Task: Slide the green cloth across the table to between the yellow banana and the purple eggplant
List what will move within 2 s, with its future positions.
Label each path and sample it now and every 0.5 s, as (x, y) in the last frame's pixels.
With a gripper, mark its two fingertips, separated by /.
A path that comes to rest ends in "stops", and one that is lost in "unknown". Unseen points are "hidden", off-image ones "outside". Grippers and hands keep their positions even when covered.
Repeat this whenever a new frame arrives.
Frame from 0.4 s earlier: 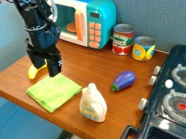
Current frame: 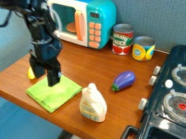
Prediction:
green cloth: (54, 91) (54, 91) (59, 89) (71, 81) (82, 72)
black robot gripper: (40, 77)/(53, 85) (42, 84)/(54, 93) (49, 85)/(59, 95) (61, 77)/(72, 86) (73, 70)/(84, 77)

